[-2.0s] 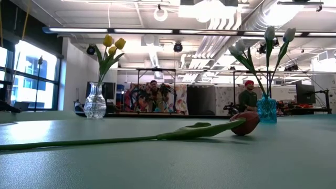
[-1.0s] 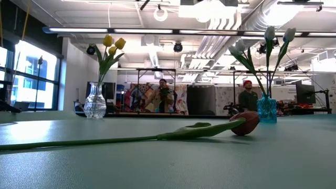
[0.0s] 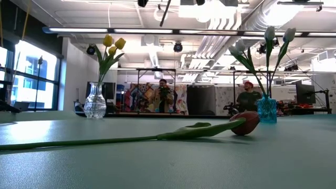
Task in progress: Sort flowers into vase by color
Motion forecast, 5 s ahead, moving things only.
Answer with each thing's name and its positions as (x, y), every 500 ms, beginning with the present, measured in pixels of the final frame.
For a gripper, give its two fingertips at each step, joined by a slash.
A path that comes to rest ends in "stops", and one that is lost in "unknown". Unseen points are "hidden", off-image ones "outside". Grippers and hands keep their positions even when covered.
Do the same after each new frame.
flower with thin green stem: (165, 12) (163, 12) (137, 10) (101, 10) (94, 10) (82, 14) (50, 18) (7, 24) hidden hidden hidden
robot's right gripper: outside outside outside outside outside outside (187, 15)/(196, 27) (193, 9)/(203, 22) (192, 9)/(203, 22) (189, 5)/(199, 18) (189, 2)/(199, 16)

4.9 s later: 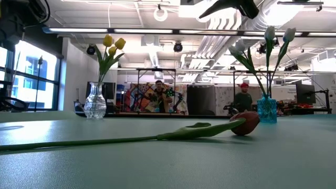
red tulip with green stem: (156, 138) (156, 138) (156, 138) (156, 138) (156, 138) (156, 138) (156, 138) (156, 138) (156, 138) (157, 138) (155, 130)
robot's left gripper: outside outside outside outside outside outside outside outside outside (118, 31)/(119, 21) (114, 41)/(114, 31)
robot's right gripper: (189, 4)/(199, 17) outside/(198, 14) outside/(198, 14) (188, 7)/(199, 21) (163, 23)/(176, 40) (159, 17)/(172, 36) (155, 35)/(166, 54) (176, 66)/(180, 78) (213, 114)/(206, 115) (229, 132)/(229, 132) (225, 125)/(223, 125)

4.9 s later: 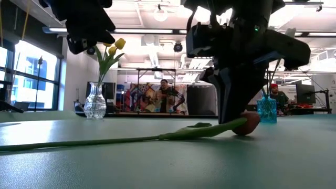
red tulip with green stem: (158, 138) (146, 102) (135, 66) (124, 30) (120, 28) (120, 21) hidden hidden hidden hidden hidden
robot's left gripper: (114, 41)/(114, 31) (109, 47)/(109, 38) (110, 47)/(110, 37) (121, 36)/(120, 25) (126, 32)/(126, 30) (125, 31)/(125, 31) outside outside outside outside outside
robot's right gripper: (224, 125)/(223, 125) (230, 139)/(222, 137) (210, 103)/(209, 103) (177, 43)/(177, 43) (173, 40)/(173, 40) (171, 30)/(170, 29) outside outside outside outside outside

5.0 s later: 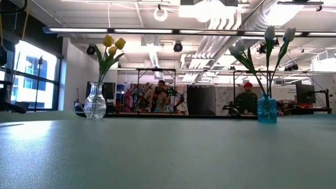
robot's right gripper: outside outside outside outside outside/(165, 5) (146, 1)/(162, 12) (145, 8)/(160, 18) (144, 5)/(160, 17) (144, 3)/(160, 15) outside outside/(115, 6)

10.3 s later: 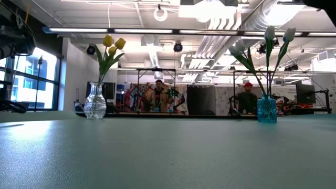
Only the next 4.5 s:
robot's left gripper: outside outside outside outside outside outside outside (133, 11)/(133, 11) (136, 18)/(136, 18) (121, 14)/(121, 14)
robot's right gripper: outside outside outside outside outside outside outside outside (212, 12)/(212, 12) (238, 6)/(238, 6)

